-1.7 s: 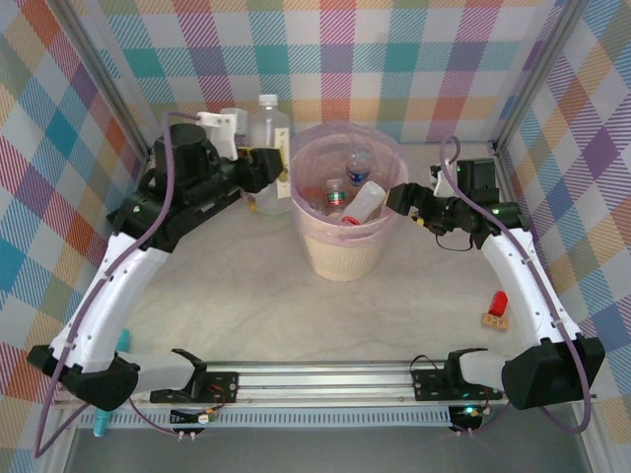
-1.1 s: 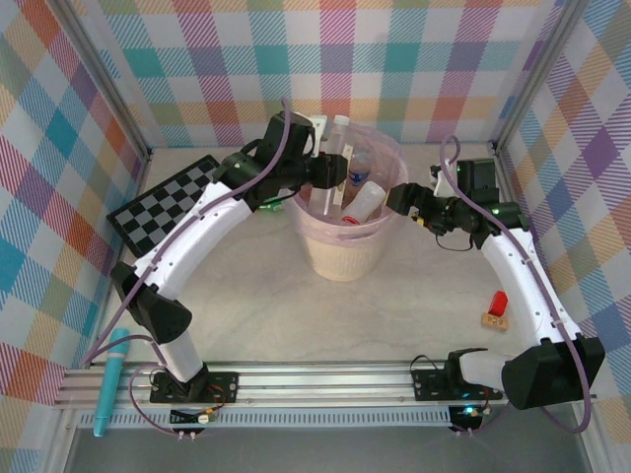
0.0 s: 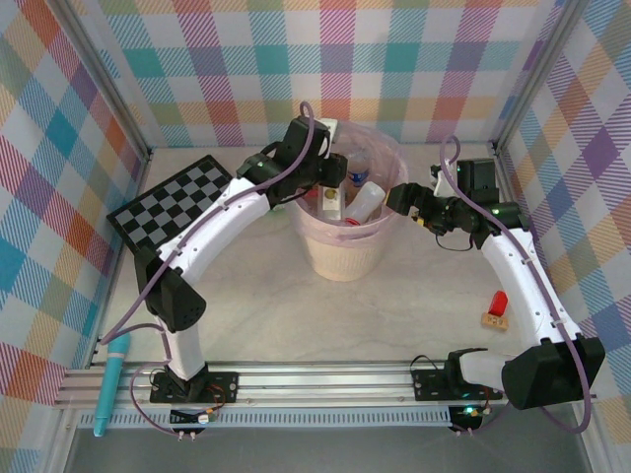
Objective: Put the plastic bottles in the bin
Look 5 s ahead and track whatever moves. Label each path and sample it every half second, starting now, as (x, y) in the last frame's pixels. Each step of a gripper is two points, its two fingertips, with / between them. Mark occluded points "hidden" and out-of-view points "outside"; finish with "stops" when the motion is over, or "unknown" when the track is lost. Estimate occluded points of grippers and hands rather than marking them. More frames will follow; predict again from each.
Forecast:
brown coffee bottle: hidden hidden (261, 184) (261, 184) (261, 185) (261, 189) (262, 192) (251, 142) (246, 120) (295, 141) (306, 162)
green bottle with yellow cap: (274, 201) (274, 201) (274, 201) (274, 201) (275, 202) (278, 208) (285, 227) (290, 231) stops
robot's left gripper: (334, 166)/(343, 167) (337, 161)/(354, 165) (237, 124)/(268, 125) (249, 160)/(279, 160) (251, 166)/(280, 168) (252, 190)/(277, 193) (254, 201)/(272, 203) (239, 164)/(258, 164) (230, 136)/(252, 134) (293, 173)/(314, 176) (288, 174)/(317, 177)

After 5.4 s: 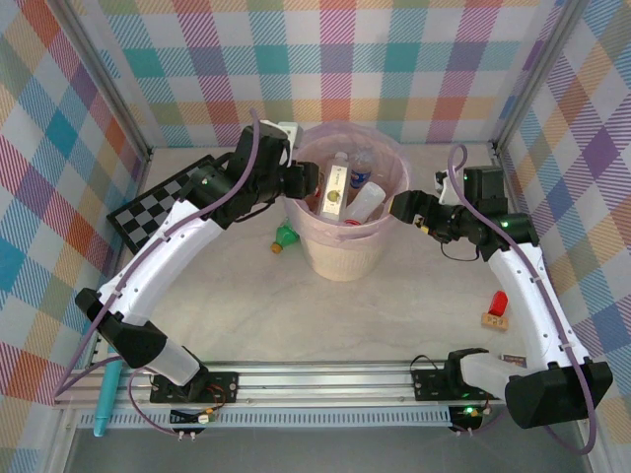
green bottle with yellow cap: (290, 231) (290, 231) (290, 231) (290, 231) (290, 231) (290, 231) (290, 231) (290, 231) (285, 240) (284, 245) (286, 247)
robot's left gripper: (293, 171)/(313, 173) (313, 172)/(324, 174) (317, 179)/(329, 181) (291, 150)/(315, 153) (236, 150)/(255, 141) (269, 166)/(288, 156) (297, 173)/(319, 166) (299, 182)/(315, 179) (277, 199)/(291, 196) (270, 190)/(292, 186) (291, 203)/(315, 204)

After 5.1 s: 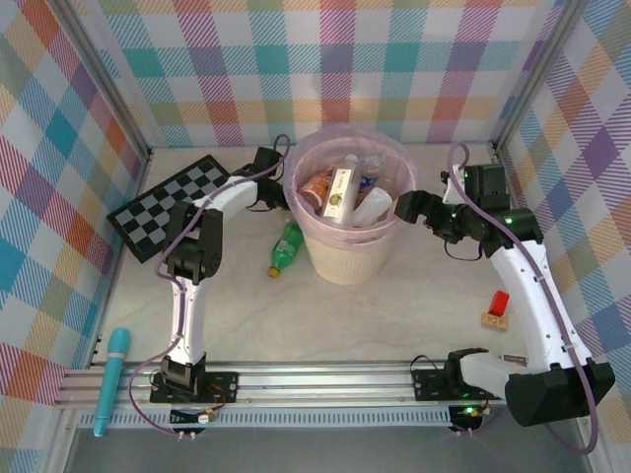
brown coffee bottle: (317, 188) (317, 199) (317, 199) (317, 199) (317, 199) (317, 199) (318, 200) stops
clear water bottle with blue cap: (294, 208) (292, 210) (284, 210) (274, 204) (264, 174) (292, 161) (328, 177) (324, 177) (320, 178) stops
clear bottle with red cap: (370, 209) (374, 215) (374, 215) (374, 215) (374, 215) (374, 215) (374, 215) (375, 218) (377, 220) stops
robot's left gripper: (292, 204)/(315, 206) (290, 206)/(309, 208) (276, 205)/(291, 202) (263, 208)/(275, 204) (240, 171)/(253, 167) (288, 159)/(302, 161) (319, 171)/(339, 178) (316, 160)/(338, 171) (322, 157)/(337, 165) (332, 159)/(341, 163) (319, 151)/(342, 160)
robot's right gripper: (398, 209)/(426, 223) (408, 208)/(437, 223) (407, 208)/(436, 223) (403, 210)/(431, 224) (403, 210)/(430, 223) (406, 198)/(434, 211) stops

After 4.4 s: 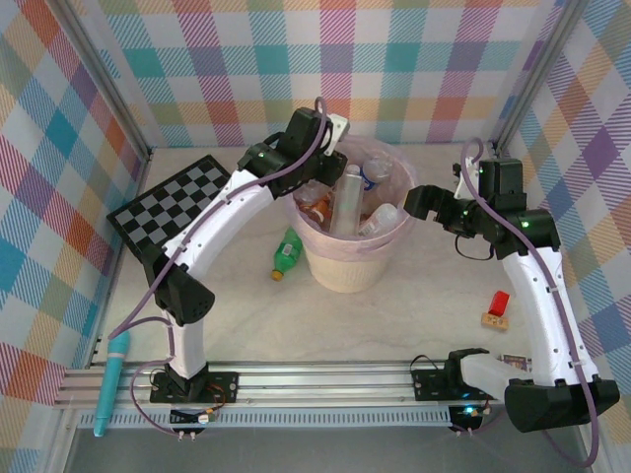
green bottle with yellow cap: (289, 251) (289, 251) (289, 251) (289, 251) (289, 251) (277, 232) (266, 213) (247, 163) (317, 142) (376, 165) (384, 178)
robot's left gripper: (330, 159)/(340, 164) (322, 154)/(343, 162) (280, 140)/(307, 148) (214, 217)/(240, 210) (253, 254)/(277, 246) (273, 263)/(293, 258) (269, 254)/(285, 250) (228, 181)/(246, 180) (292, 152)/(310, 157) (360, 170)/(376, 181) (353, 195)/(369, 206)
robot's right gripper: (408, 202)/(438, 214) (406, 201)/(435, 212) (406, 200)/(434, 212) (407, 200)/(435, 212) (408, 209)/(436, 221) (409, 212)/(437, 224) (411, 209)/(440, 221) (411, 204)/(439, 216) (412, 209)/(439, 224) (429, 210)/(459, 226) (431, 209)/(461, 226)

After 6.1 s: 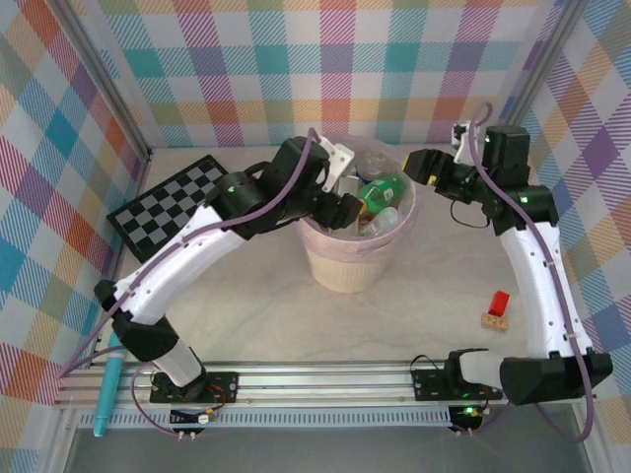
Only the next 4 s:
clear square bottle with cream label: (346, 203) (343, 203) (304, 203) (268, 201) (262, 200) (262, 200) (265, 200) stops
brown coffee bottle: (319, 205) (316, 205) (277, 206) (241, 207) (236, 207) (236, 207) (238, 207) stops
clear water bottle with blue cap: hidden (312, 176) (275, 177) (237, 177) (230, 177) (230, 177) (232, 177) stops
green bottle with yellow cap: (380, 194) (374, 194) (333, 195) (298, 189) (293, 185) (293, 185) (295, 184) stops
cream bin with pink liner: (349, 212) (346, 212) (308, 212) (271, 210) (264, 209) (264, 209) (266, 209) stops
clear bottle with red cap: (378, 224) (375, 224) (337, 223) (303, 218) (299, 215) (299, 215) (301, 214) stops
clear bottle with dark blue label: (368, 172) (365, 172) (326, 171) (285, 171) (277, 170) (277, 170) (279, 170) stops
robot's left gripper: (327, 184)/(355, 204) (251, 196)/(281, 200) (206, 210)/(236, 202) (130, 227)/(158, 202) (155, 252)/(185, 230) (182, 248)/(213, 236) (188, 234)/(220, 226) (195, 237)/(228, 231) (195, 237)/(227, 231)
robot's right gripper: (404, 164)/(423, 173) (401, 182)/(420, 190) (351, 187)/(367, 195) (308, 175)/(324, 184) (391, 163)/(419, 173) (420, 230)/(453, 235) (421, 228)/(454, 231) stops

